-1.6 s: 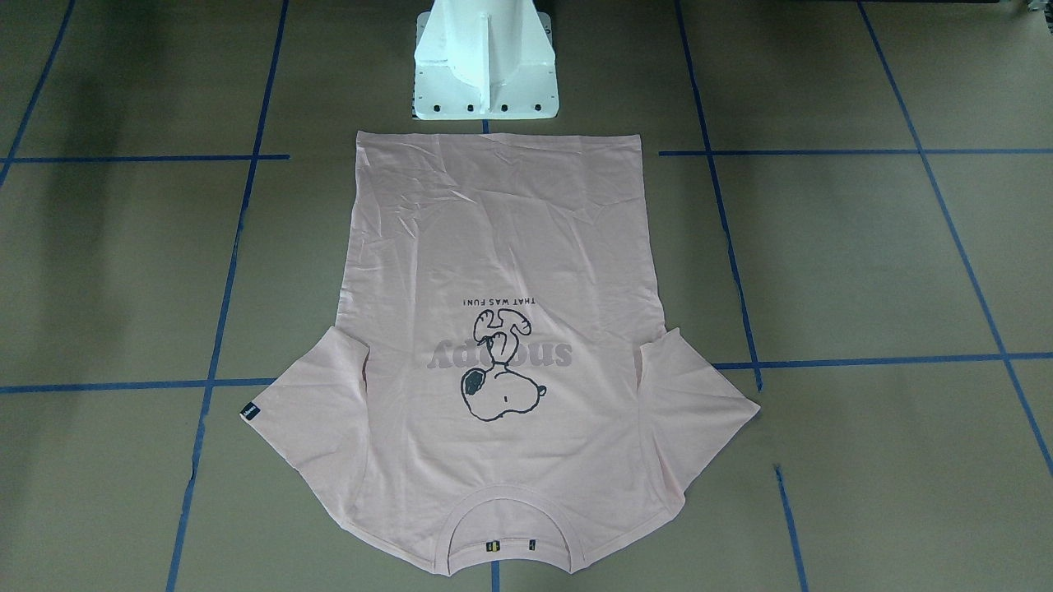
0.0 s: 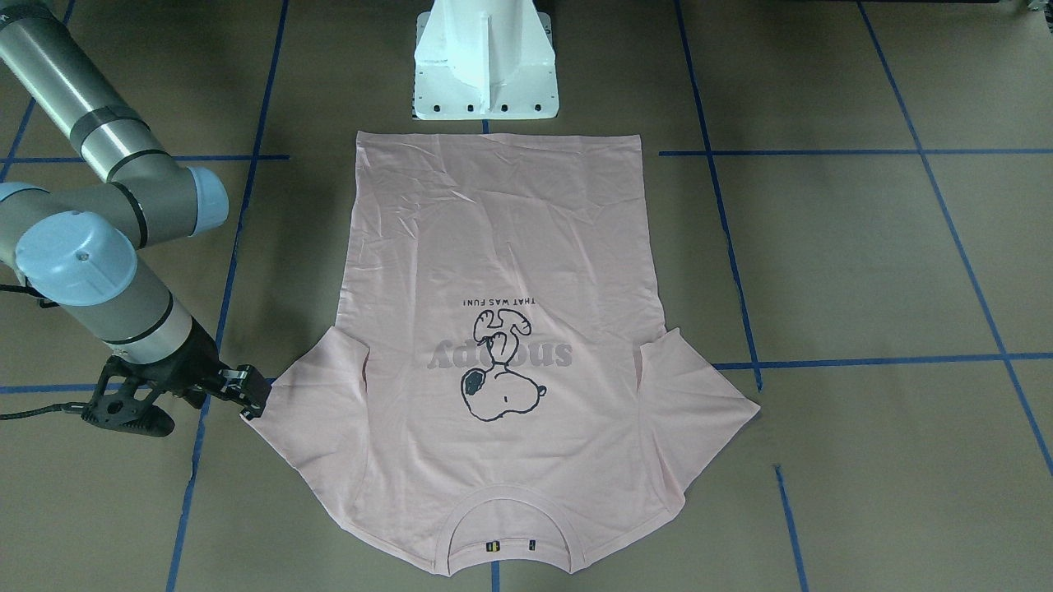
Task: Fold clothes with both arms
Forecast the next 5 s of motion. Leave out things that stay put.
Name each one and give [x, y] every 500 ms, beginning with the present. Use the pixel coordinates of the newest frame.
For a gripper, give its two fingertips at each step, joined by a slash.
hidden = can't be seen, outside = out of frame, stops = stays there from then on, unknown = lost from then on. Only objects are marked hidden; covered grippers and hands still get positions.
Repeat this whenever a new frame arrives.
robot's left gripper: outside outside outside outside outside outside outside outside/[1050, 160] [1035, 254]/[980, 232] [925, 342]/[866, 330] [827, 379]/[774, 374]
robot's right gripper: [260, 411]/[204, 403] [272, 422]/[224, 414] [268, 419]/[230, 413] [254, 416]/[247, 415] [278, 412]/[277, 412] [362, 414]/[361, 414] [406, 436]/[387, 432] [432, 440]/[372, 430] [383, 412]/[321, 404] [293, 367]/[234, 361] [263, 351]/[207, 344]

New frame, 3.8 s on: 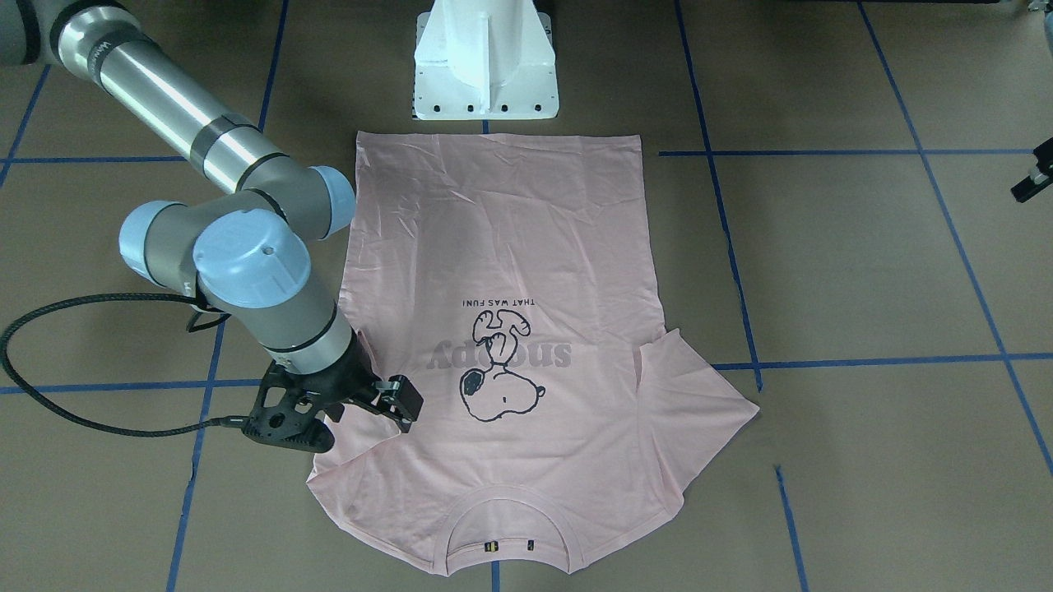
robot's left gripper: outside/[1013, 203] [954, 319]/[897, 304] [859, 375]/[803, 370] [797, 385]/[748, 381] [790, 401]/[743, 397] [776, 405]/[735, 400] [768, 410]/[731, 406] [749, 411]/[746, 410] [726, 408]/[725, 408] [633, 401]/[633, 401] [625, 427]/[625, 427]
robot's right gripper: [406, 425]/[343, 416] [313, 380]/[254, 373] [270, 354]/[213, 348] [255, 344]/[199, 339] stops

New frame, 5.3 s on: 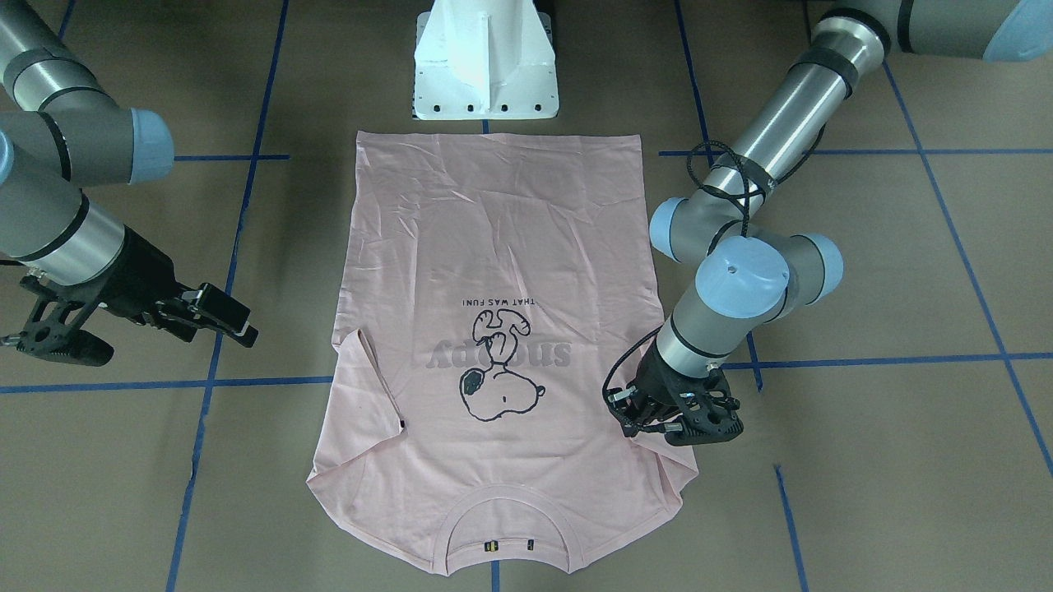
robot's left gripper: [626, 433]/[625, 433] [628, 433]/[612, 433] [639, 405]/[597, 403] [669, 348]/[630, 343] [702, 269]/[663, 264] [720, 260]/[679, 256] [719, 258]/[677, 255] [719, 257]/[677, 256] [719, 258]/[677, 257] [719, 259]/[677, 258] [708, 251]/[667, 250]
robot's right gripper: [253, 341]/[197, 336] [255, 341]/[198, 337] [272, 332]/[217, 327] [312, 275]/[265, 262] [366, 204]/[326, 188] [391, 143]/[356, 126] [383, 133]/[353, 116] [378, 138]/[352, 123] [376, 141]/[351, 126] [371, 141]/[356, 132] [362, 141]/[361, 140]

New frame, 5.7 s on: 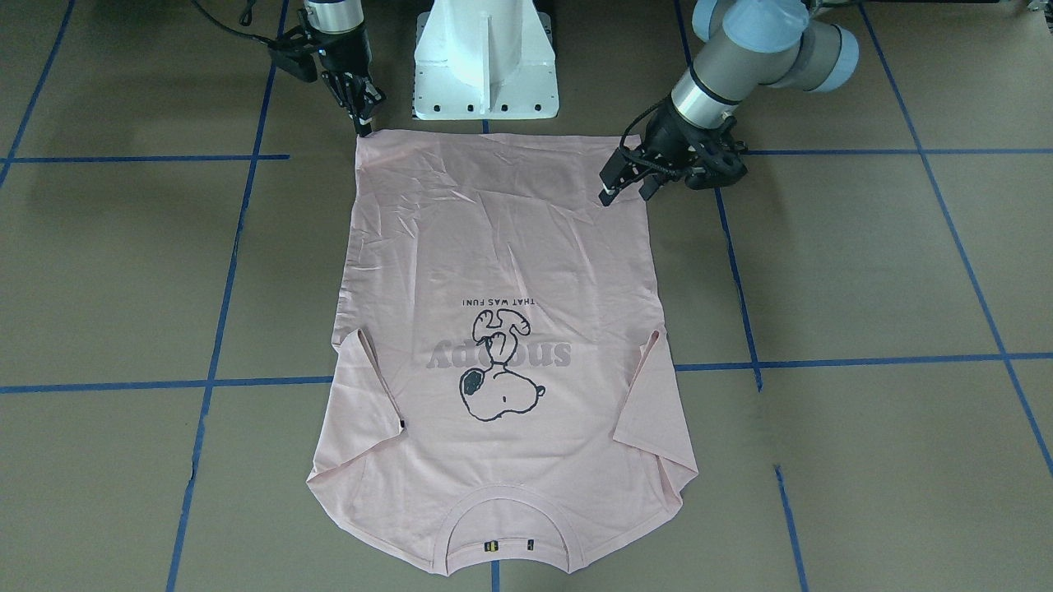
robot's left gripper: [632, 180]/[597, 186] [621, 153]/[589, 164] [631, 146]/[600, 160] [639, 142]/[609, 157] [650, 142]/[621, 157] [647, 138]/[620, 151] [648, 139]/[621, 152] [647, 142]/[623, 153] [639, 145]/[628, 151] [628, 141]/[627, 141] [609, 99]/[609, 100]
robot's right gripper: [364, 132]/[364, 132] [364, 130]/[363, 130] [362, 129]/[361, 129] [362, 129]/[361, 128] [362, 129]/[361, 128] [362, 129]/[361, 128] [361, 129]/[361, 129] [361, 129]/[360, 129] [361, 130]/[360, 129] [360, 130]/[359, 129] [349, 104]/[348, 103]

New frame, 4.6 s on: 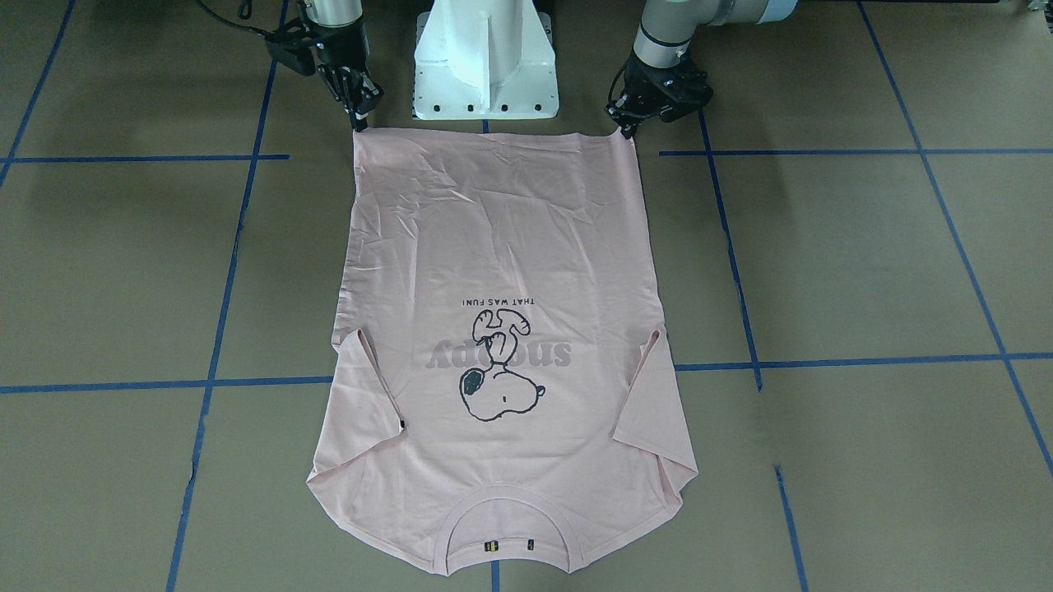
pink Snoopy T-shirt: [502, 352] [500, 341] [499, 330] [502, 358] [505, 383] [507, 395] [508, 403] stops
robot's left gripper: [626, 137]/[625, 138] [608, 95]/[607, 95] [602, 86]/[601, 86] [617, 161]/[617, 161] [659, 294]/[658, 294] [693, 393]/[692, 393] [697, 427]/[696, 428] [696, 441]/[695, 442] [701, 443]/[695, 445] [703, 440]/[685, 445] [703, 439]/[686, 444]
robot's right gripper: [360, 129]/[359, 128] [346, 101]/[346, 101] [347, 106]/[347, 106] [354, 182]/[353, 182] [334, 328]/[333, 328] [317, 425]/[316, 425] [321, 449]/[321, 449] [325, 456]/[324, 456] [338, 470]/[321, 459] [354, 437]/[317, 415] [350, 336]/[319, 315]

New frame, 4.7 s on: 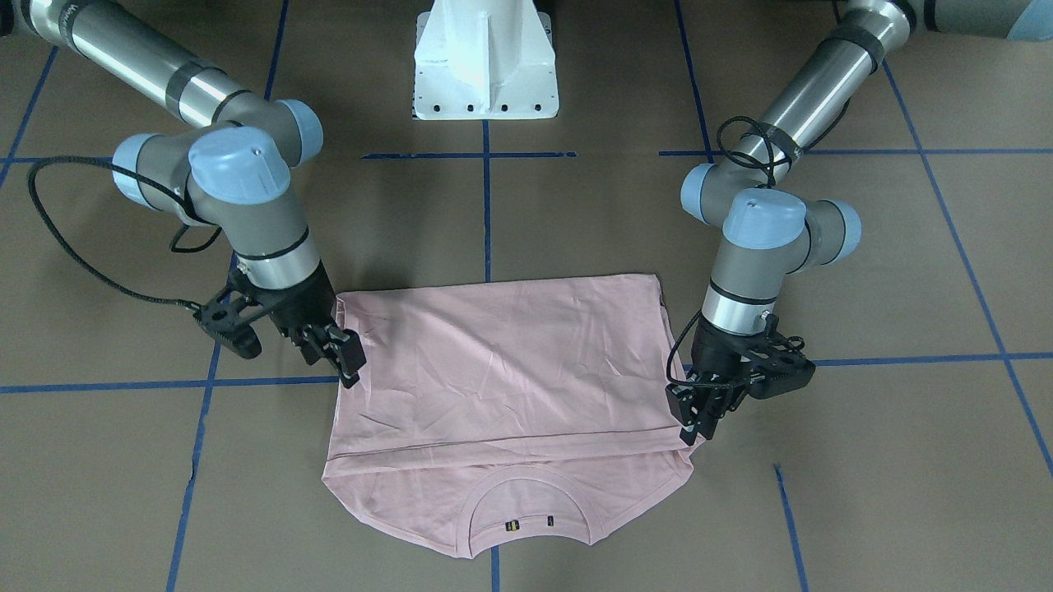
pink Snoopy T-shirt: [507, 406] [507, 406] [507, 406] [507, 406] [507, 406] [477, 366] [436, 310] [426, 273] [416, 235] [413, 225] [413, 225]
robot's left gripper: [702, 439]/[685, 444] [703, 438]/[686, 444] [699, 437]/[682, 443] [699, 437]/[682, 442] [701, 436]/[685, 441] [699, 435]/[682, 440] [691, 429]/[674, 434] [664, 372]/[646, 376] [625, 266]/[607, 270] [591, 210]/[570, 217] [584, 208]/[563, 216]
robot's right gripper: [353, 385]/[318, 364] [354, 324]/[323, 303] [358, 317]/[328, 295] [361, 312]/[332, 291] [350, 307]/[343, 302] [336, 272]/[335, 272] [338, 147]/[337, 146] [361, 56]/[355, 54] [345, 134]/[309, 124] [316, 217]/[269, 211] [314, 228]/[266, 221]

